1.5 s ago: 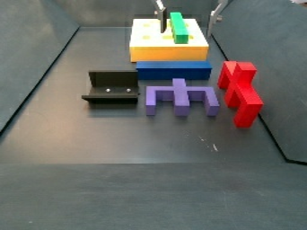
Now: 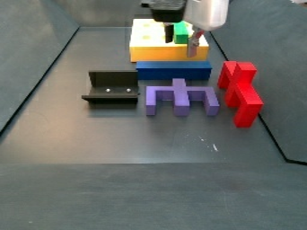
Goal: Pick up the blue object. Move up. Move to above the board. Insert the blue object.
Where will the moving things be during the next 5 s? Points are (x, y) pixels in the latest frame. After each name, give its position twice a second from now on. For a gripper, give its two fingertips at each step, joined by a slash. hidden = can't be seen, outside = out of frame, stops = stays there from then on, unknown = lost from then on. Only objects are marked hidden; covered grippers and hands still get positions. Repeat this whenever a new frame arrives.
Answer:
gripper: (169, 41)/(189, 55) (174, 44)/(183, 59) (184, 51)/(186, 67) (188, 58)/(190, 74) (186, 61)/(188, 77) (185, 63)/(187, 79) (186, 67)/(187, 75) (186, 67)/(187, 74) (186, 67)/(188, 74) (186, 66)/(188, 74) (190, 34)/(192, 40)

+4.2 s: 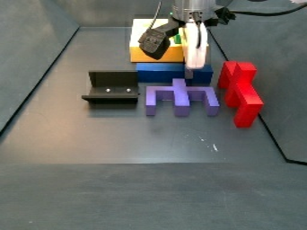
blue rectangular bar: (175, 73) hidden hidden hidden hidden hidden hidden hidden hidden hidden (160, 2)
gripper: (186, 68)/(187, 76) (188, 55)/(190, 62) (195, 10)/(198, 15) outside outside outside outside outside outside outside outside

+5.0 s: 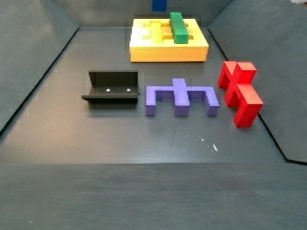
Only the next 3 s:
blue rectangular bar: (160, 2) (160, 12) (159, 21) (158, 24) (156, 26) stops
gripper: outside (151, 5)/(163, 6) (152, 14)/(163, 14) (150, 17)/(161, 17) (150, 19)/(160, 19) (150, 19)/(160, 19) (149, 22)/(159, 22)

